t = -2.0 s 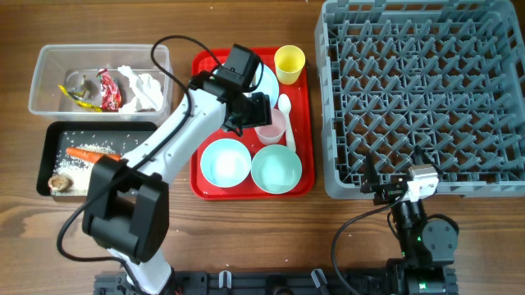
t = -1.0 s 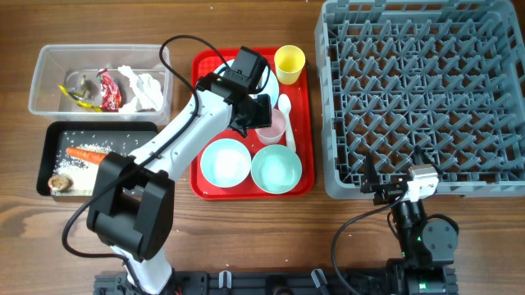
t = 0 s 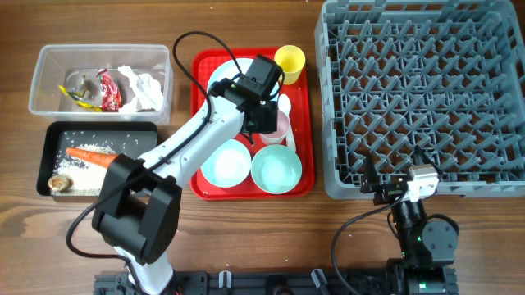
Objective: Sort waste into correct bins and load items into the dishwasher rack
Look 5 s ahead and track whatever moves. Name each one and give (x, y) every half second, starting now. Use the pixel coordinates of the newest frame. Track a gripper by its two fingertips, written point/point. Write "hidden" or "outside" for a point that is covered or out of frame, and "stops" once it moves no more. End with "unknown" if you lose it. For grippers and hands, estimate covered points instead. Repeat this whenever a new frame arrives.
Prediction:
pink cup: (272, 128) (272, 128) (272, 128) (272, 128) (272, 125) (251, 99) (215, 75) (201, 66) (202, 67) (202, 67) (219, 67)
robot's left gripper: (254, 122)/(268, 122) (256, 127)/(262, 127) (256, 127)/(263, 127) (256, 124)/(263, 125) (259, 124)/(259, 124) (237, 101)/(237, 100) (195, 72)/(195, 72) (192, 66)/(192, 66) stops
robot's right gripper: (369, 153)/(414, 147) (369, 153)/(414, 147) (369, 153)/(414, 147) (369, 153)/(414, 147) (369, 153)/(414, 147) (369, 153)/(414, 147) (369, 153)/(414, 147) (369, 153)/(414, 147) (363, 155)/(402, 149) (365, 119)/(405, 112) (328, 96)/(343, 76)

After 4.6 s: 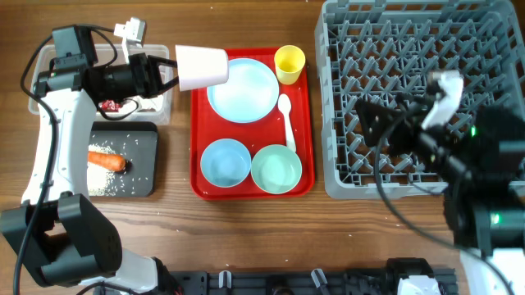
pink cup: (202, 67) (223, 67) (245, 67) (253, 68) (260, 71) (265, 73) (265, 72) (266, 72) (265, 71) (265, 71) (280, 51)
robot's left gripper: (193, 69)/(193, 69) (198, 67)/(198, 67) (233, 64)/(233, 64) (244, 66)/(244, 66) (249, 68)/(249, 68) (255, 72)/(255, 72) (255, 72)/(255, 72) (255, 71)/(255, 71) (255, 71)/(255, 71) (254, 71)/(256, 71) (237, 63)/(238, 63)
robot's right gripper: (359, 105)/(396, 99) (325, 92)/(330, 71) (320, 91)/(313, 71) (300, 88)/(298, 64) (279, 100)/(278, 66) (273, 94)/(276, 58) (265, 98)/(267, 63) (266, 89)/(268, 66) (266, 87)/(268, 63) (266, 88)/(267, 64) (273, 74)/(277, 53)

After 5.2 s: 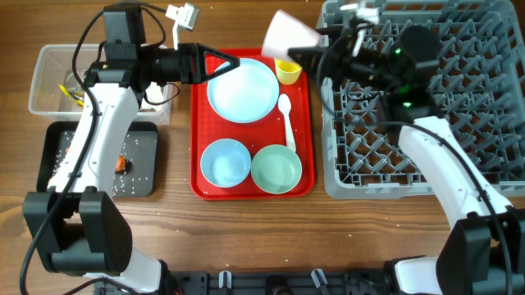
pink cup: (290, 37) (355, 20) (389, 40) (376, 64) (363, 88) (359, 98) (356, 100) stops
robot's left gripper: (237, 63)/(238, 62) (235, 65)/(238, 63) (229, 77)/(235, 74) (218, 94)/(229, 90) (214, 97)/(225, 94) (214, 98)/(225, 95) (214, 98)/(225, 95) (212, 99)/(226, 94) (212, 99)/(226, 94) (219, 88)/(232, 85) (267, 54)/(290, 52)
robot's right gripper: (293, 50)/(301, 36) (357, 27)/(374, 32) (384, 47)/(411, 50) (364, 77)/(392, 78) (356, 87)/(382, 88) (351, 95)/(376, 96) (347, 97)/(371, 98) (345, 98)/(373, 99) (342, 100)/(374, 100) (348, 82)/(383, 82) (346, 84)/(382, 84)

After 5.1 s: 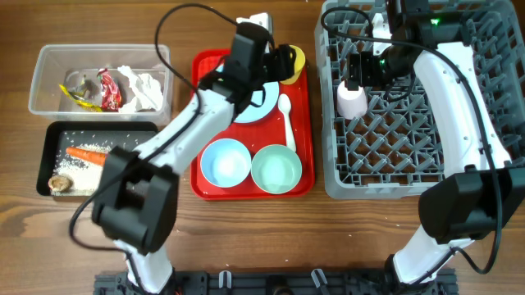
yellow cup: (290, 64) (290, 64) (285, 61) (281, 57) (269, 53) (257, 48) (247, 44) (246, 42) (245, 40) (243, 38) (241, 34)
robot's left gripper: (271, 56)/(294, 53) (268, 66)/(286, 63) (274, 65)/(277, 65) (266, 58)/(266, 58) (225, 41)/(225, 41) (228, 52)/(228, 52) (239, 41)/(239, 41) stops
robot's right gripper: (346, 84)/(382, 85) (347, 86)/(382, 86) (347, 86)/(382, 86) (345, 86)/(381, 87) (311, 81)/(334, 74) (293, 63)/(298, 41) (270, 61)/(277, 38) (263, 60)/(271, 35) (250, 62)/(256, 38) (251, 58)/(256, 41) (248, 49)/(254, 31)

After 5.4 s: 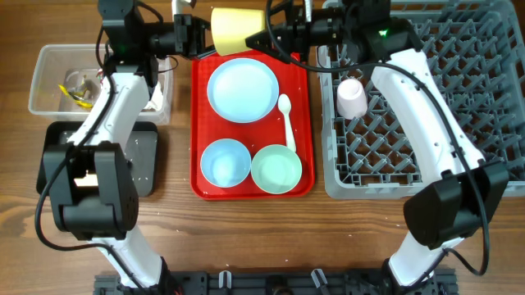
yellow cup: (239, 30) (287, 20) (351, 20) (389, 36) (373, 56) (367, 62) (368, 66) stops
light blue plate: (243, 90) (243, 90) (243, 90) (243, 90) (243, 90) (243, 90) (243, 90) (243, 90) (243, 90) (243, 88) (246, 77)
robot's left gripper: (235, 39)/(235, 38) (218, 34)/(217, 32) (217, 34)/(215, 31) (215, 66)/(219, 58) (221, 76)/(228, 69) (222, 77)/(230, 70) (222, 77)/(230, 70) (208, 80)/(220, 74) (200, 90)/(216, 86) (204, 101)/(217, 97) (214, 100)/(214, 100)
robot's right gripper: (249, 43)/(254, 25) (279, 27)/(288, 16) (371, 29)/(395, 30) (387, 39)/(413, 41) (364, 54)/(388, 54) (362, 58)/(385, 59) (356, 55)/(391, 56) (360, 33)/(396, 34) (352, 48)/(386, 50) stops

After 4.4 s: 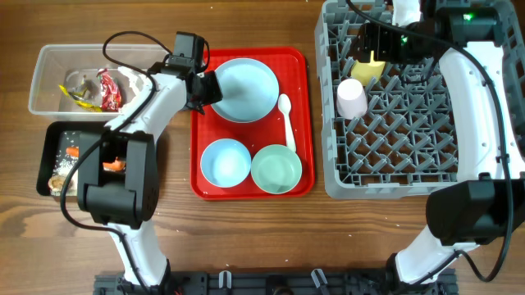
light blue plate: (243, 90) (245, 79) (248, 69) (267, 66) (279, 67) (286, 69) (287, 70) (326, 61) (391, 45) (436, 29) (429, 31)
robot's left gripper: (204, 98)/(217, 94) (214, 101)/(214, 101) (211, 77)/(211, 77) (231, 71)/(232, 71) (238, 67)/(238, 67) (246, 70)/(246, 70) (245, 70)/(246, 70) (239, 73)/(253, 71) (233, 78)/(246, 76) (234, 81)/(241, 80) (232, 82)/(239, 81)
robot's right gripper: (351, 49)/(386, 51) (351, 49)/(386, 51) (349, 51)/(381, 51) (323, 58)/(354, 54) (316, 66)/(342, 62) (321, 69)/(332, 67) (324, 67)/(324, 67) (338, 58)/(338, 58) (438, 42)/(439, 42) (489, 18)/(489, 18) (478, 19)/(478, 19)

